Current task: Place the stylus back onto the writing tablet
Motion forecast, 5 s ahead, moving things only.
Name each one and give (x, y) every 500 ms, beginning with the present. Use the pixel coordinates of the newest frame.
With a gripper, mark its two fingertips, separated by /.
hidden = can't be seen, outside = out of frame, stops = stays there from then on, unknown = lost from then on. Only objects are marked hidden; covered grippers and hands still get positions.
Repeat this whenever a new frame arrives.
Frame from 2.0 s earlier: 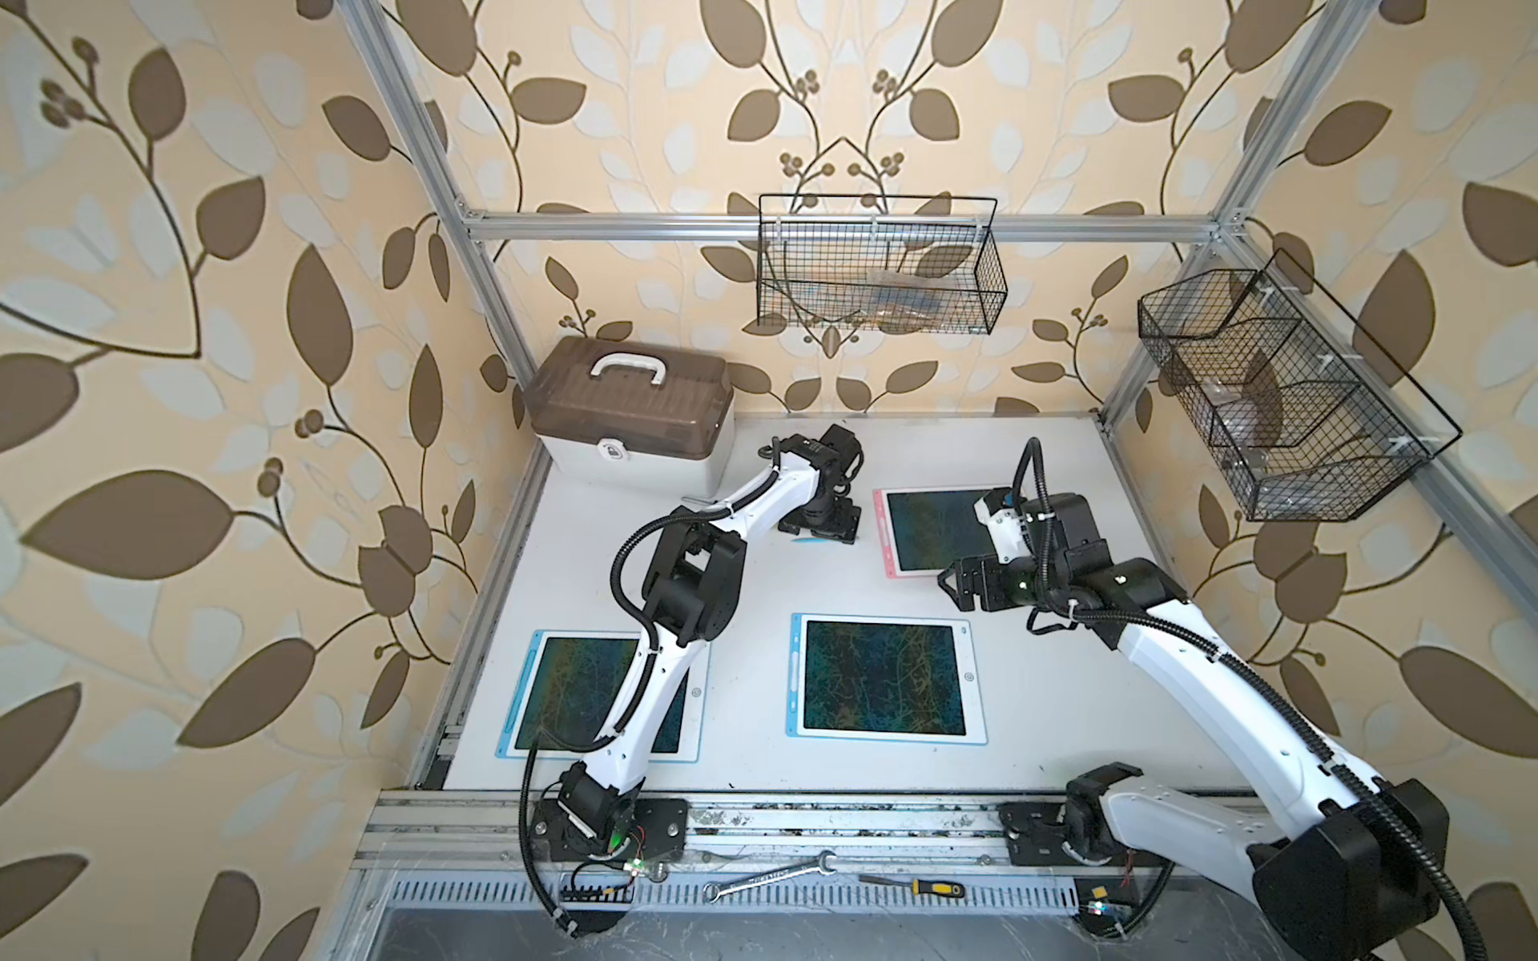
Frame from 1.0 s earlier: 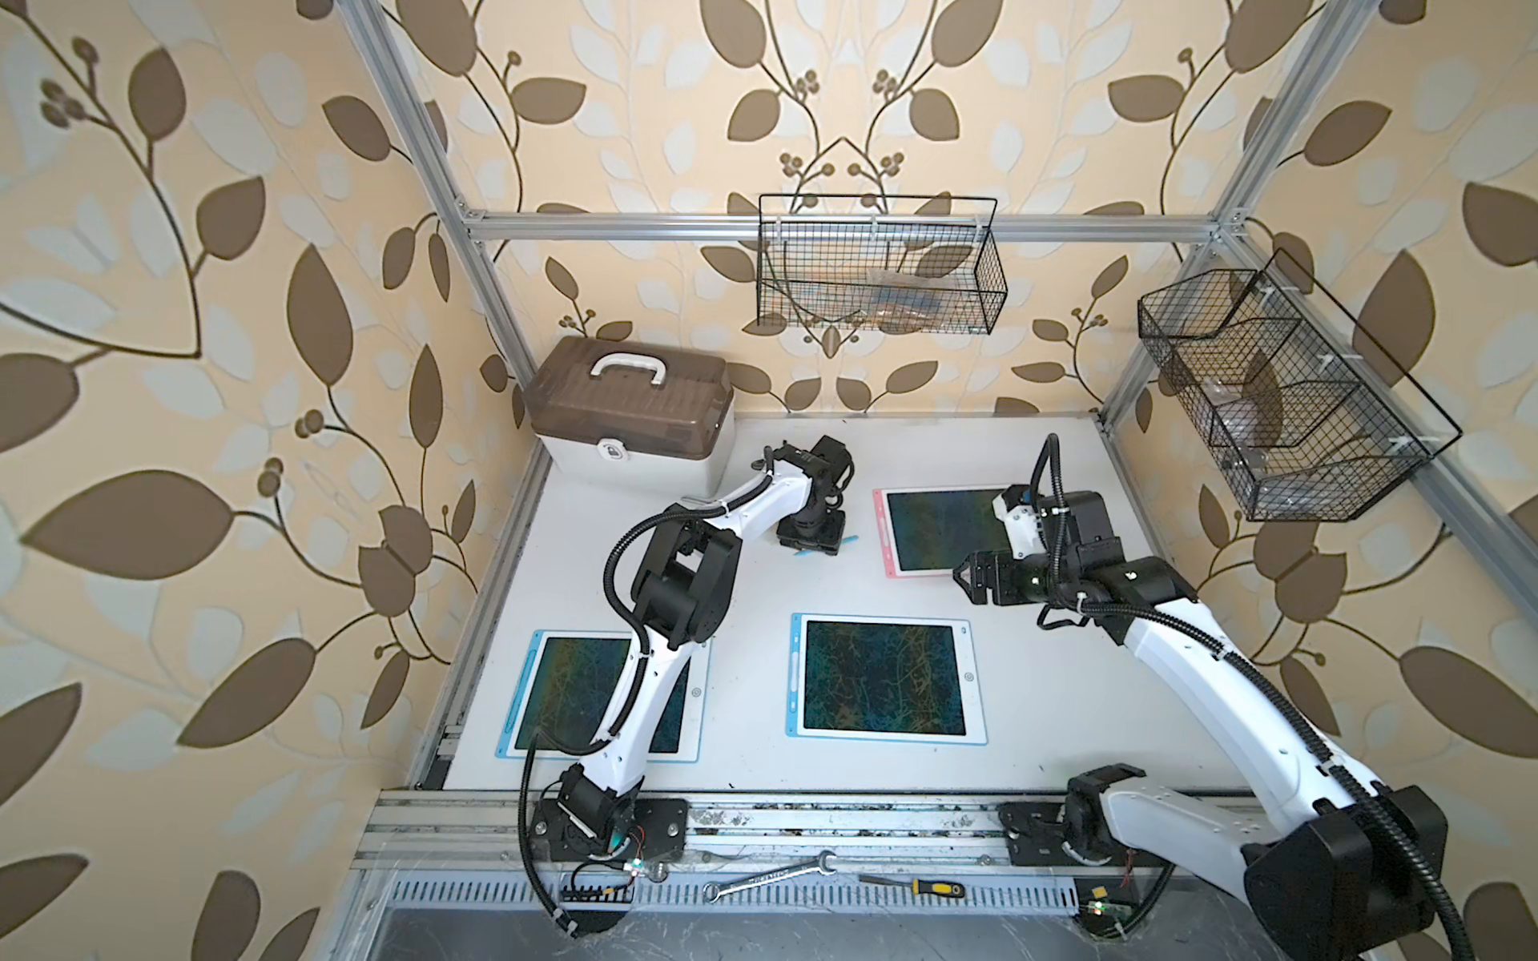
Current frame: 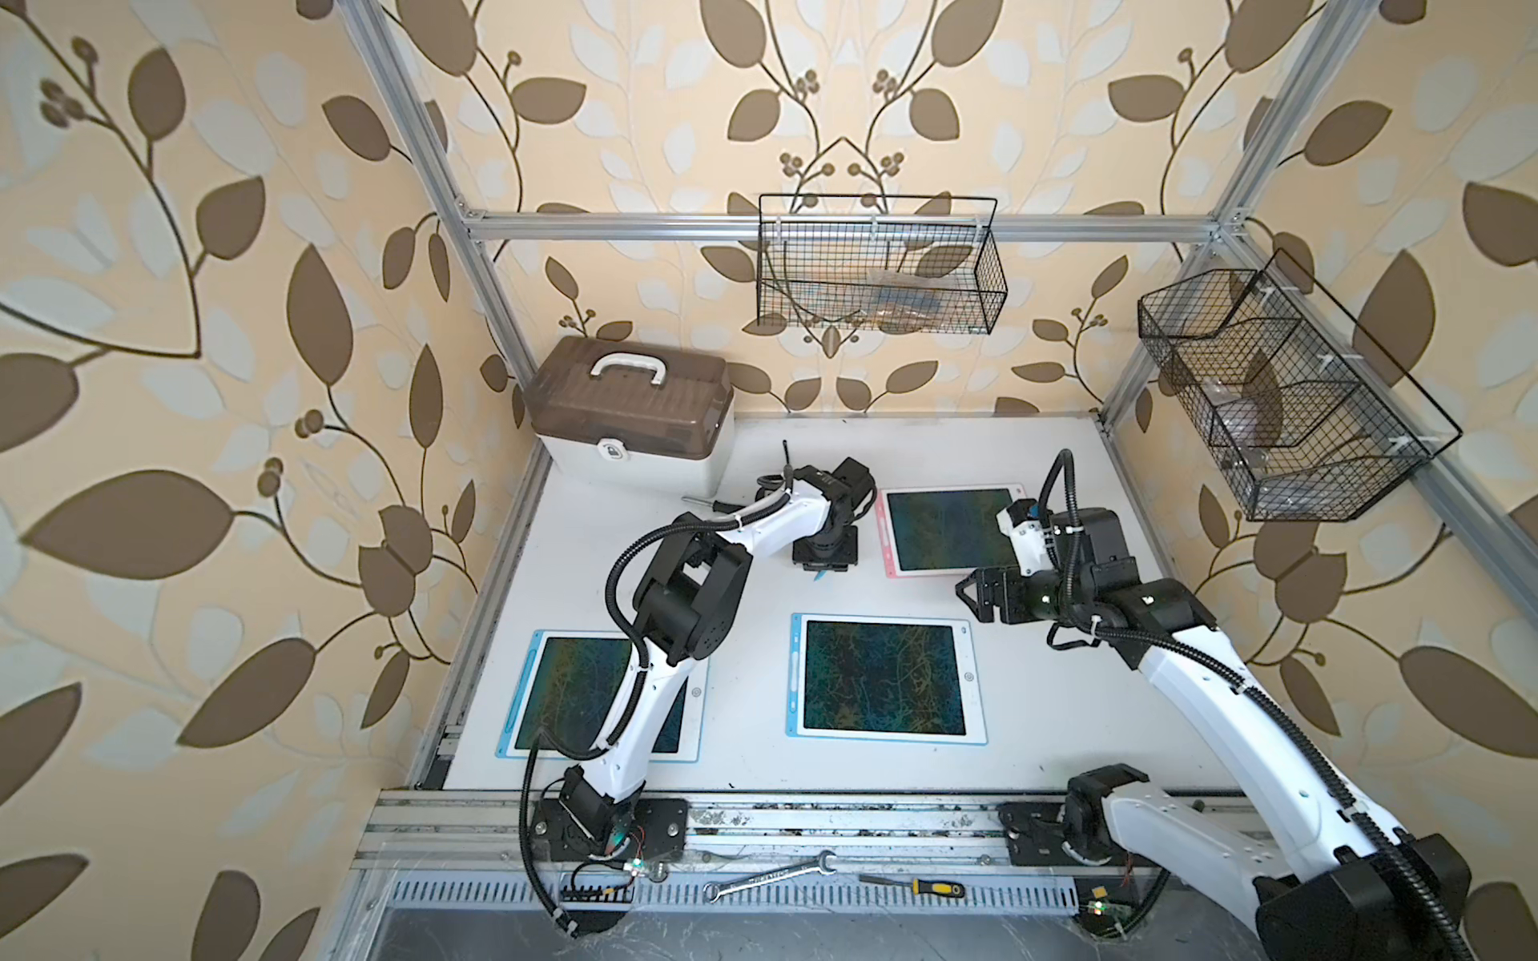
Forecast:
robot's right gripper: (957, 590)/(1008, 585) (947, 600)/(995, 593) (941, 602)/(989, 593) (942, 601)/(990, 592) (942, 601)/(991, 592) (940, 604)/(988, 596) (938, 591)/(985, 585) stops

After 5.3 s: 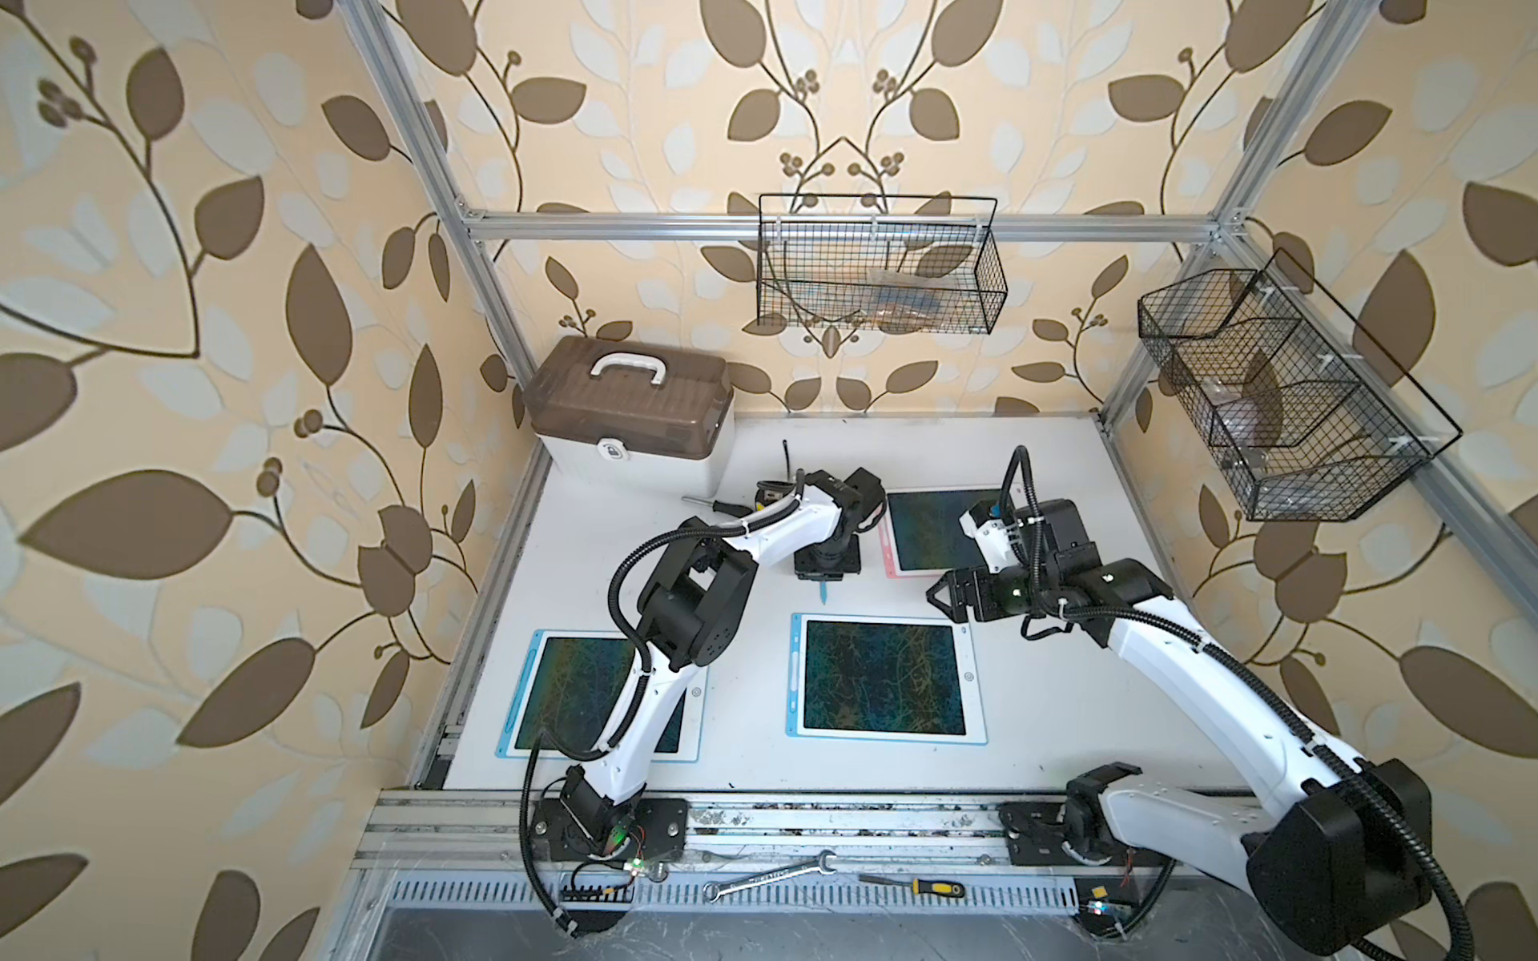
blue stylus: (824, 579) (819, 587) (817, 615) (813, 634) (810, 653) (806, 668) (800, 685) stops
robot's left gripper: (823, 578)/(827, 578) (820, 584)/(824, 584) (815, 611)/(819, 611) (803, 644)/(807, 644) (796, 659)/(800, 660) (799, 665)/(805, 666) (791, 678)/(800, 679) (791, 677)/(800, 678) (784, 658)/(792, 657) (792, 646)/(796, 645) (788, 657)/(791, 657)

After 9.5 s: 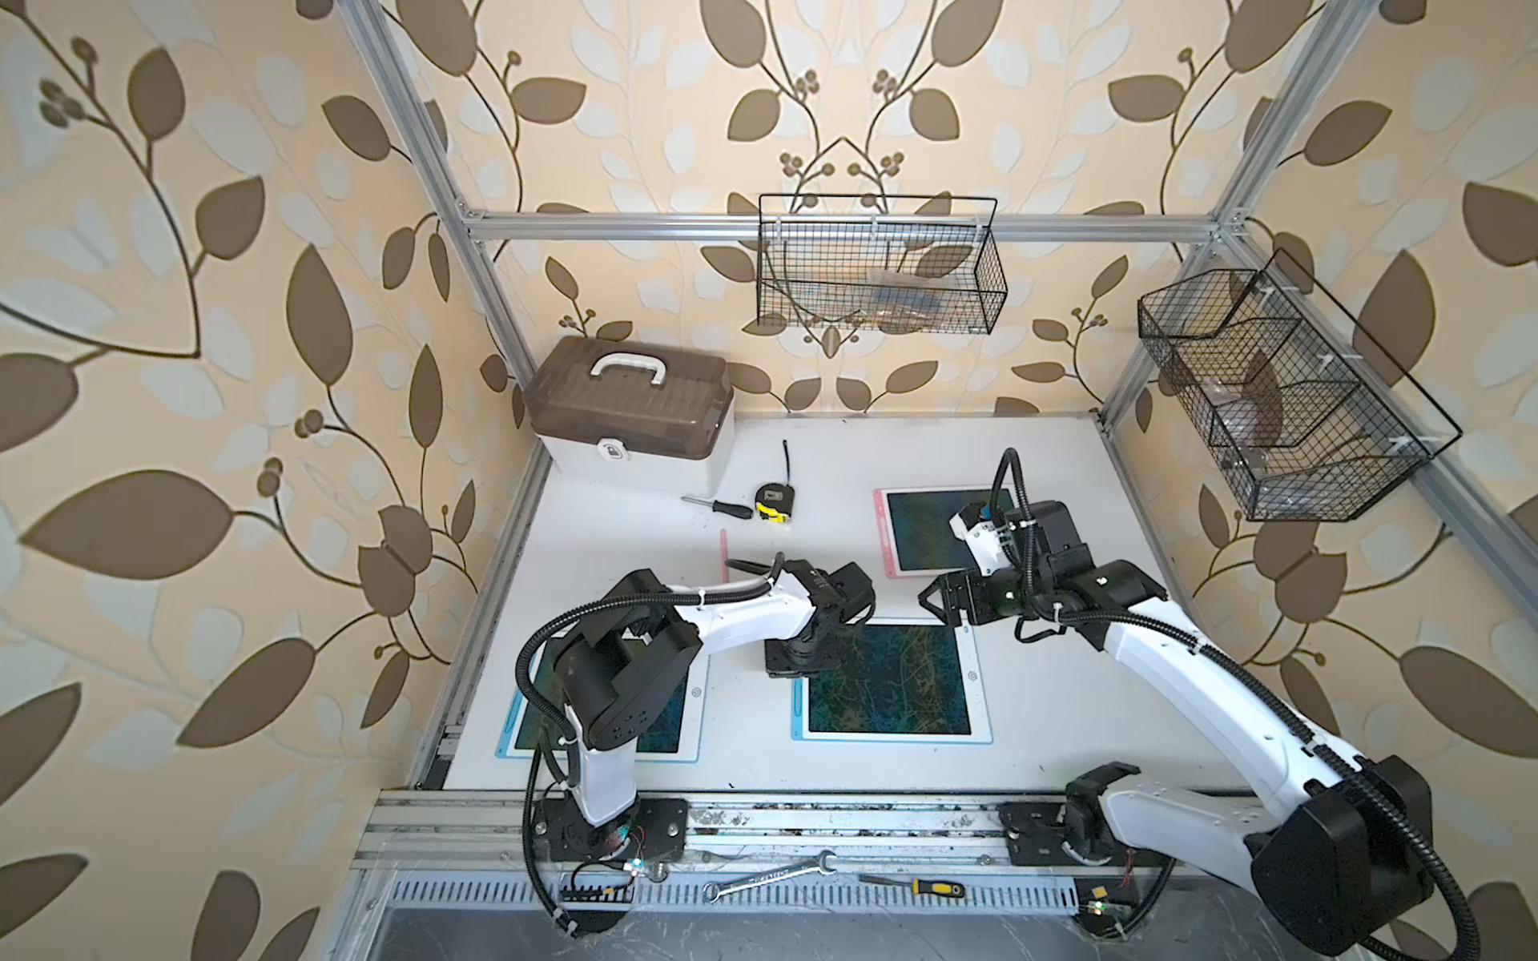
robot's left gripper: (797, 670)/(799, 670) (798, 670)/(799, 670) (796, 660)/(802, 660) (789, 643)/(797, 642) (772, 637)/(789, 634) (762, 653)/(802, 647) (755, 668)/(812, 655) (738, 684)/(797, 667) (734, 690)/(792, 669) (740, 690)/(797, 668) (756, 686)/(810, 665)
robot's right gripper: (920, 599)/(965, 589) (920, 600)/(965, 590) (917, 599)/(962, 588) (916, 596)/(962, 585) (915, 594)/(965, 591) (902, 600)/(955, 602) (879, 575)/(936, 584) (871, 560)/(923, 562) (883, 560)/(935, 559) stops

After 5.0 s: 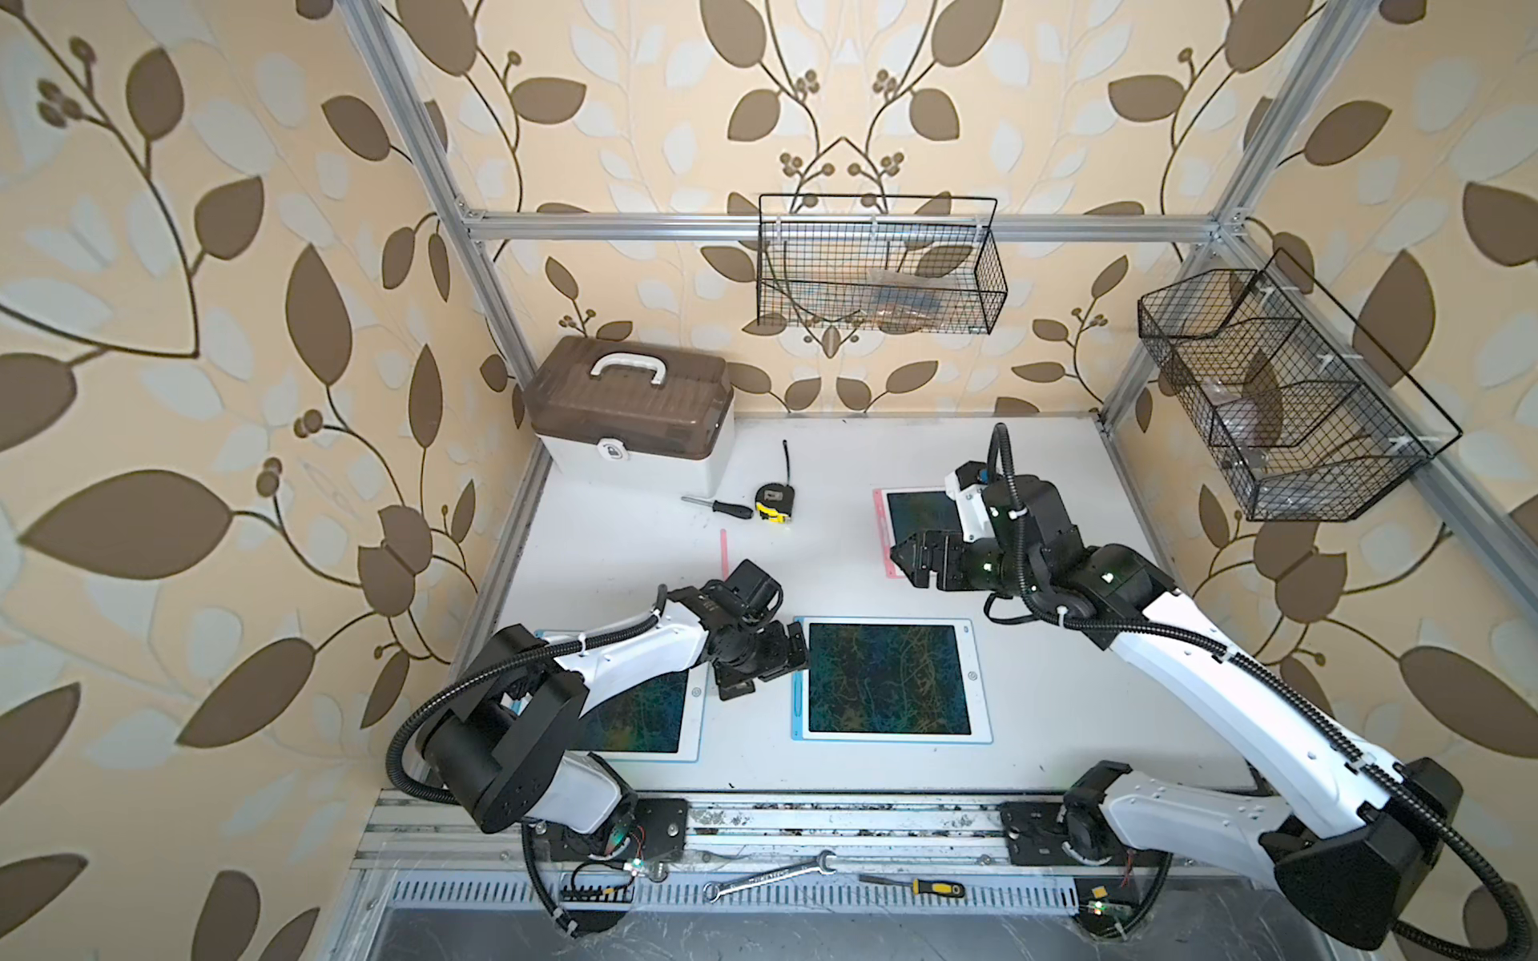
blue stylus: (800, 678) (819, 678) (867, 678) (914, 679) (951, 680) stops
blue-edged writing tablet: (889, 680) (908, 680) (956, 680) (1004, 680) (1042, 680) stops
robot's left gripper: (756, 686)/(810, 665) (812, 670)/(863, 651) (905, 677)/(958, 659) (940, 675)/(993, 655) (914, 670)/(970, 655) (843, 643)/(898, 627) (828, 614)/(883, 598) (828, 607)/(881, 590) (826, 591)/(879, 572) (823, 585)/(874, 564) (825, 580)/(875, 559)
robot's right gripper: (893, 553)/(944, 554) (901, 542)/(950, 546) (946, 534)/(994, 544) (956, 541)/(1002, 551) (963, 551)/(1010, 563) (979, 549)/(1028, 566) (980, 554)/(1029, 573) (989, 551)/(1037, 573) (999, 538)/(1045, 562) stops

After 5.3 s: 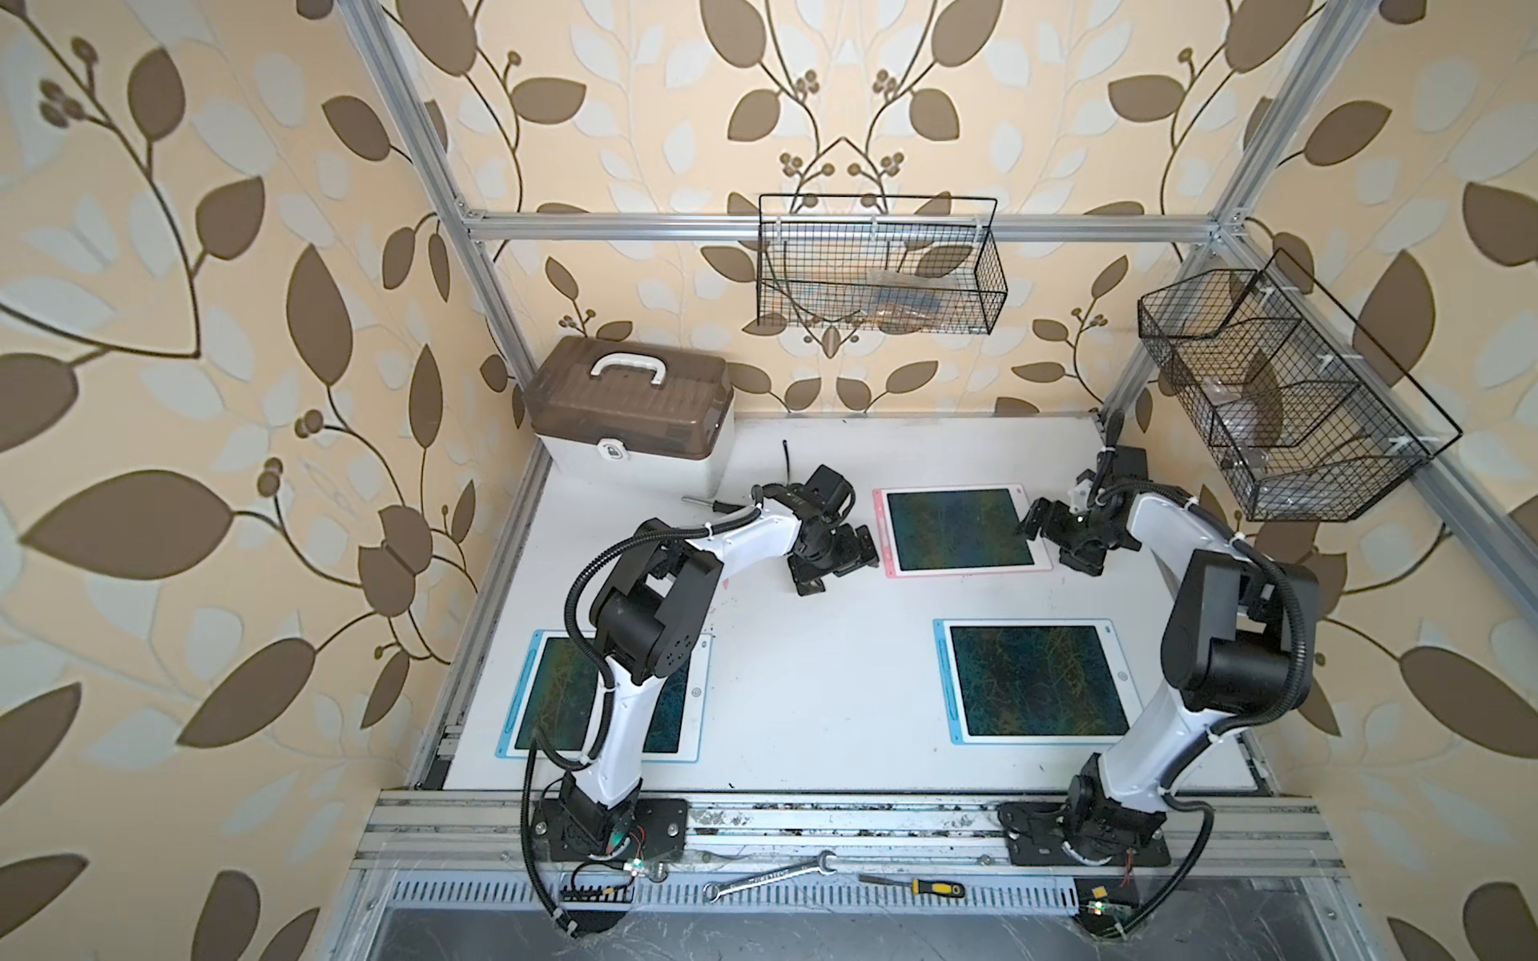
pink-edged writing tablet: (956, 531) (956, 531) (956, 531) (956, 531) (947, 531) (935, 537) (910, 553) (883, 571) (852, 592) (832, 609) (822, 617)
robot's left gripper: (827, 585)/(876, 563) (847, 563)/(892, 537) (864, 550)/(906, 522) (869, 547)/(910, 519) (873, 545)/(914, 517) (860, 553)/(903, 526) (832, 582)/(877, 556) (805, 605)/(852, 578) (773, 632)/(823, 606) (752, 647)/(805, 627) (736, 664)/(791, 646)
robot's right gripper: (1017, 532)/(1060, 558) (1020, 523)/(1061, 550) (1014, 521)/(1051, 549) (1011, 521)/(1047, 548) (997, 522)/(1035, 547) (980, 530)/(1020, 551) (951, 550)/(993, 566) (922, 566)/(966, 577) (891, 592)/(938, 598) (873, 614)/(921, 617) (861, 632)/(909, 631)

